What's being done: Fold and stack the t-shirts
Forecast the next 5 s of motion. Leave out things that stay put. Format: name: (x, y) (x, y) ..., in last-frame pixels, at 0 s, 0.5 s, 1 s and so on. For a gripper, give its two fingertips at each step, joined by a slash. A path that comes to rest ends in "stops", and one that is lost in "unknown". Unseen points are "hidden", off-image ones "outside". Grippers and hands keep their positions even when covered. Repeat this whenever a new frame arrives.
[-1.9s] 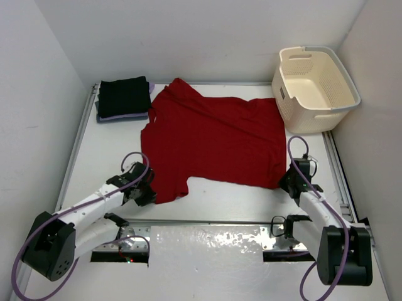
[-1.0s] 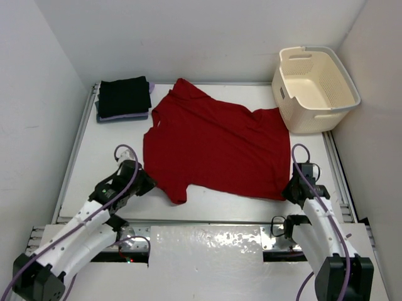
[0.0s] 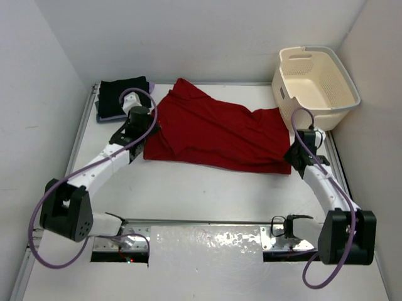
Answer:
red t-shirt: (213, 132) (213, 131) (213, 131) (214, 131) (213, 134) (211, 142) (210, 146) stops
robot's left gripper: (155, 122)/(156, 122) (163, 108)/(164, 108) (157, 105)/(177, 99) (155, 135)/(174, 128) (151, 153)/(169, 144) (152, 170)/(171, 161) (161, 161)/(180, 154) (171, 148)/(190, 141) (181, 120)/(199, 115) (175, 138)/(192, 135) (186, 140)/(187, 140)
robot's right gripper: (289, 156)/(289, 157) (288, 151)/(289, 151) (281, 141)/(294, 148) (262, 152)/(282, 160) (262, 160)/(282, 168) (260, 173)/(280, 179) (260, 174)/(280, 179) (261, 173)/(282, 179) (263, 168)/(284, 173) stops

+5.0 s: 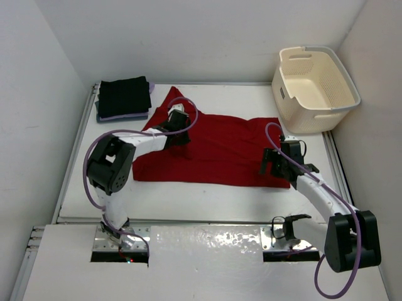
robot's left gripper: (186, 140)/(187, 140) (185, 137)/(203, 135) (173, 99)/(193, 94) (167, 90)/(185, 86) (171, 88)/(186, 87) (179, 91)/(180, 91) (170, 82)/(171, 82) (168, 91)/(169, 91) (169, 91)/(169, 90) (167, 95)/(168, 95) (165, 95)/(166, 95)
robot's right gripper: (261, 168)/(283, 172) (261, 168)/(283, 171) (256, 152)/(278, 154) (259, 130)/(281, 132) (259, 133)/(281, 135) (259, 133)/(282, 135) (254, 113)/(275, 116) (260, 109)/(277, 113) (264, 117)/(279, 121) (272, 121)/(275, 122) (273, 122)/(273, 122)

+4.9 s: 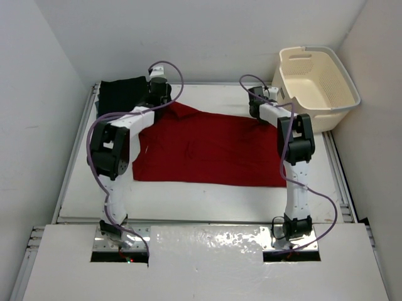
red t-shirt: (210, 147) (212, 153) (212, 157) (212, 158) (212, 159) (211, 157) (210, 151) (207, 143) (203, 145) (199, 146) (199, 146)
robot's left gripper: (166, 95)/(166, 95) (161, 124)/(162, 124) (155, 141)/(156, 141) (156, 167)/(158, 166) (157, 162)/(178, 156) (158, 149)/(176, 141) (168, 123)/(186, 115) (197, 93)/(210, 87) (202, 93)/(214, 88) (183, 59)/(202, 56) (170, 161)/(189, 157)
robot's right gripper: (273, 121)/(273, 121) (274, 125)/(275, 125) (277, 128)/(277, 128) (279, 144)/(282, 145) (269, 140)/(290, 147) (252, 141)/(271, 147) (261, 149)/(278, 158) (215, 197)/(232, 190) (202, 215)/(215, 199) (203, 191)/(220, 176) (217, 207)/(231, 191)

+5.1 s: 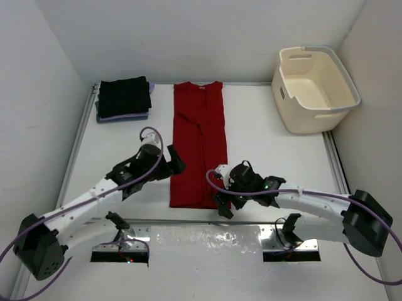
red t-shirt: (199, 146) (199, 146) (199, 146) (199, 146) (199, 142) (199, 129) (199, 123) stops
robot's left gripper: (166, 171)/(186, 165) (161, 210)/(178, 203) (172, 210)/(176, 208) (173, 205)/(174, 204) (177, 188)/(178, 188) (177, 156)/(177, 156) (176, 126)/(176, 126) (178, 117)/(179, 117) (180, 116)/(180, 116) (168, 121)/(185, 115) (161, 132)/(179, 126)
robot's right gripper: (219, 213)/(232, 197) (223, 218)/(235, 202) (223, 210)/(230, 202) (227, 204)/(228, 203) (225, 192)/(225, 191) (224, 153)/(225, 152) (223, 128)/(223, 128) (224, 121)/(224, 121) (221, 120)/(224, 119) (215, 119)/(233, 114) (221, 128)/(240, 124)

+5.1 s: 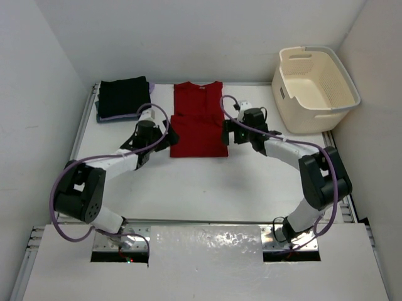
red t-shirt: (199, 120) (199, 120) (199, 121) (200, 127) (200, 131) (200, 125) (200, 119) stops
robot's left gripper: (160, 143)/(179, 136) (164, 156)/(179, 150) (177, 155)/(179, 154) (179, 158)/(180, 158) (177, 153)/(178, 153) (173, 120)/(174, 120) (178, 99)/(179, 98) (180, 99)/(181, 98) (168, 100)/(183, 93) (184, 94)/(198, 88) (181, 100)/(194, 94)
robot's right gripper: (221, 138)/(240, 134) (218, 155)/(235, 151) (220, 154)/(228, 153) (226, 158)/(226, 158) (227, 156)/(227, 156) (225, 117)/(226, 117) (228, 101)/(229, 100) (220, 99)/(221, 99) (210, 97)/(228, 93) (204, 93)/(221, 90) (208, 97)/(223, 98)

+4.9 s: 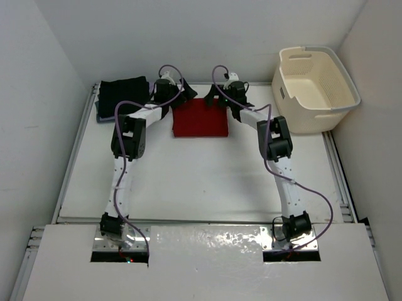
red t-shirt: (200, 118) (200, 118) (200, 118) (200, 118) (201, 117) (186, 108) (170, 94) (151, 76) (137, 85) (127, 90) (126, 92)
robot's left gripper: (182, 100)/(196, 94) (179, 98)/(193, 92) (166, 101)/(184, 96) (173, 121)/(189, 117) (183, 118)/(185, 118) (176, 107)/(177, 107) (157, 77)/(159, 77) (142, 59)/(144, 60) (119, 63)/(121, 63) (106, 81)/(107, 81) (87, 86)/(109, 86)
robot's right gripper: (206, 99)/(221, 98) (209, 97)/(224, 97) (225, 106)/(244, 105) (235, 130)/(255, 129) (240, 129)/(261, 128) (243, 131)/(264, 129) (245, 133)/(267, 130) (245, 133)/(267, 131) (245, 134)/(267, 132) stops

